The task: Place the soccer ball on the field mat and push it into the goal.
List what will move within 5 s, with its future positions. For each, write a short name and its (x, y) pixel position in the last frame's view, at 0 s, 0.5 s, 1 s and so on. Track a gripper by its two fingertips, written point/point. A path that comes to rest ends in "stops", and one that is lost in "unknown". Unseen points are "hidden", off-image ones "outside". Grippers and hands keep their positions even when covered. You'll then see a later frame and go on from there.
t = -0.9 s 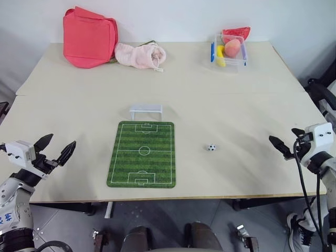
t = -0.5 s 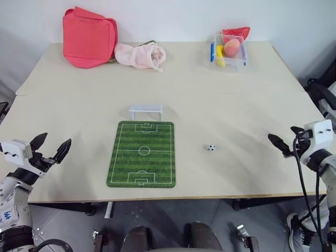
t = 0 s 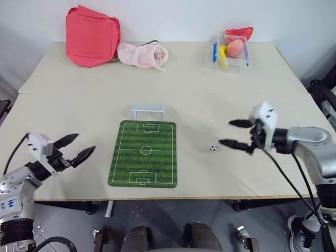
small black and white soccer ball: (212, 148) (212, 148) (210, 146) (165, 161) (144, 171) (137, 175) (136, 176) (136, 176) (136, 176) (138, 159) (144, 120)
left gripper: (79, 134)/(96, 146) (86, 137)/(102, 150) (86, 140)/(101, 154) (98, 150)/(106, 171) (103, 162)/(107, 186) (102, 165)/(105, 189) (100, 160)/(105, 184) (102, 157)/(107, 181) (102, 159)/(107, 183) (102, 157)/(107, 181) (104, 148)/(109, 170)
right gripper: (228, 123)/(218, 141) (208, 138)/(205, 157) (206, 143)/(206, 150) (161, 157)/(162, 166) (141, 168)/(141, 177) (134, 171)/(135, 181) (132, 169)/(133, 187) (128, 162)/(131, 180) (127, 176)/(128, 182) (133, 163)/(133, 166) (153, 124)/(153, 127)

